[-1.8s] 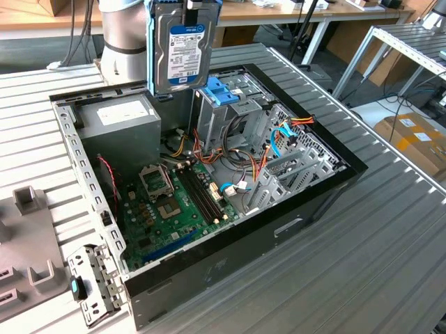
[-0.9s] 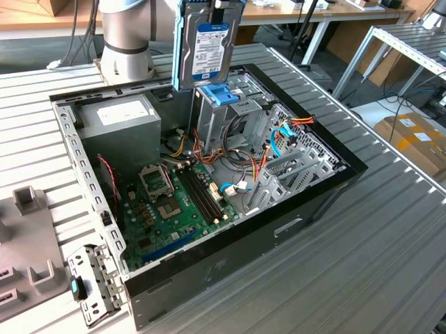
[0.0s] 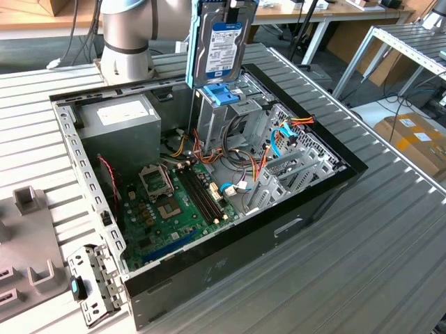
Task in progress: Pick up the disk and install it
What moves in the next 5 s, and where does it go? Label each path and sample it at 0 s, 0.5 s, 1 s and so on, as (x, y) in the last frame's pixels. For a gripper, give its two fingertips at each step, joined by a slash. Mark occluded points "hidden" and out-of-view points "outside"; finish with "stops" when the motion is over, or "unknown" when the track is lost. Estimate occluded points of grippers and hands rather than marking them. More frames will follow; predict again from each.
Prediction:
hard drive in blue caddy: (221, 39) (229, 38) (237, 37) (240, 37) (242, 38) (244, 40) stops
gripper: (223, 15)/(231, 21) (230, 14)/(239, 21) (238, 14)/(247, 20) (242, 13)/(251, 20) (243, 14)/(251, 20) (246, 16)/(254, 23) (247, 17)/(256, 24) stops

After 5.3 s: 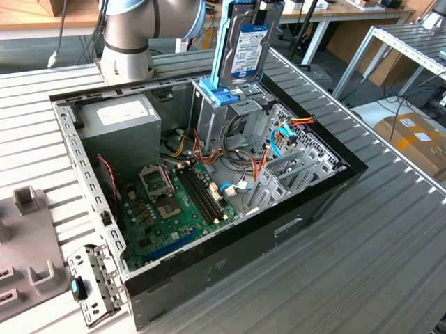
hard drive in blue caddy: (247, 40) (247, 40) (249, 42) (251, 43) (253, 46) (258, 50) (263, 55) (267, 59) (270, 63) (274, 66) (278, 70)
gripper: (249, 16)/(258, 23) (250, 16)/(258, 23) (250, 17)/(259, 24) (253, 19)/(261, 26) (256, 21)/(265, 28) (261, 26)/(270, 33) (267, 30)/(276, 38) (270, 33)/(279, 40) (274, 36)/(284, 44) (278, 39)/(288, 47) (282, 42)/(292, 50)

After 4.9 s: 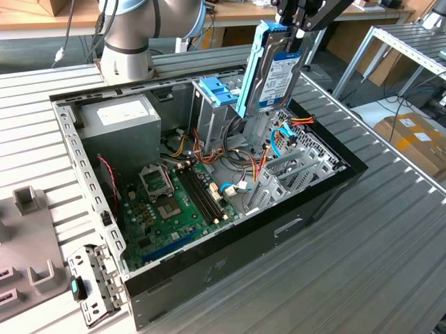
hard drive in blue caddy: (277, 69) (283, 75) (289, 82) (295, 87) (300, 91) (304, 96) (307, 100) (310, 104) (312, 106) (315, 109) (315, 112)
gripper: (281, 42)/(291, 50) (288, 47)/(298, 56) (296, 54)/(307, 62) (301, 57)/(312, 66) (306, 62)/(318, 71) (311, 66)/(323, 75) (315, 69)/(328, 79) (321, 74)/(334, 84) (325, 77)/(338, 87) (325, 78)/(338, 88) (327, 80)/(340, 91)

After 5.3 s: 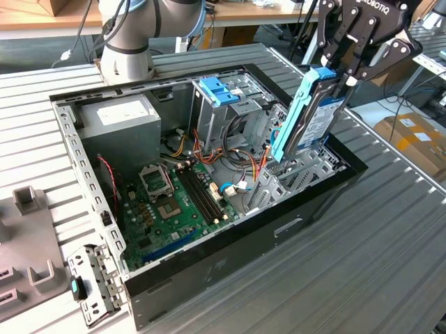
hard drive in blue caddy: (315, 115) (315, 118) (315, 120) (314, 122) (314, 124) (313, 126) (312, 128) stops
gripper: (326, 85)/(338, 95) (325, 87)/(338, 97) (324, 90)/(336, 100) (324, 92)/(337, 102) (323, 95)/(336, 106) (323, 97)/(335, 107) (322, 98)/(334, 109) stops

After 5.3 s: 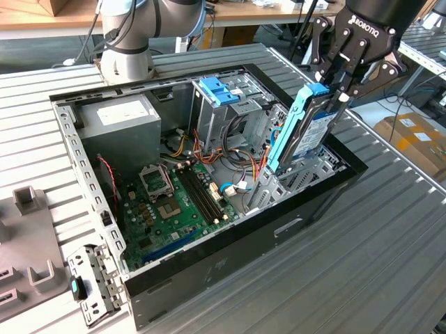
hard drive in blue caddy: (310, 129) (310, 130) (310, 130) (310, 131) (309, 132) (309, 133) (308, 135) (307, 137) (305, 139) (302, 144) (299, 149)
gripper: (319, 98)/(331, 108) (319, 99)/(331, 109) (320, 100)/(332, 110) (320, 100)/(332, 111) (319, 102)/(331, 112) (319, 103)/(331, 113) (319, 103)/(330, 113) (317, 105)/(329, 116) (315, 110)/(326, 120) (311, 116)/(322, 126) (309, 120)/(319, 131)

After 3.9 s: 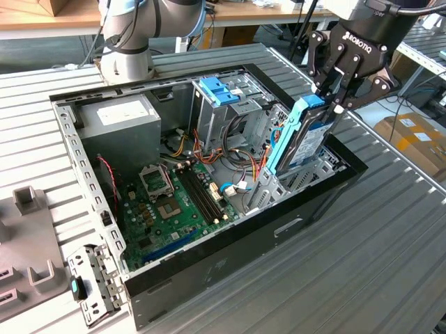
hard drive in blue caddy: (306, 138) (303, 143) (300, 148) (297, 154) (293, 160) (287, 172) (280, 189) stops
gripper: (315, 108)/(327, 119) (312, 115)/(323, 125) (309, 120)/(320, 130) (306, 125)/(317, 135) (302, 133)/(312, 143) (299, 138)/(309, 149) (299, 138)/(309, 149) (296, 136)/(311, 152) (295, 139)/(309, 155) stops

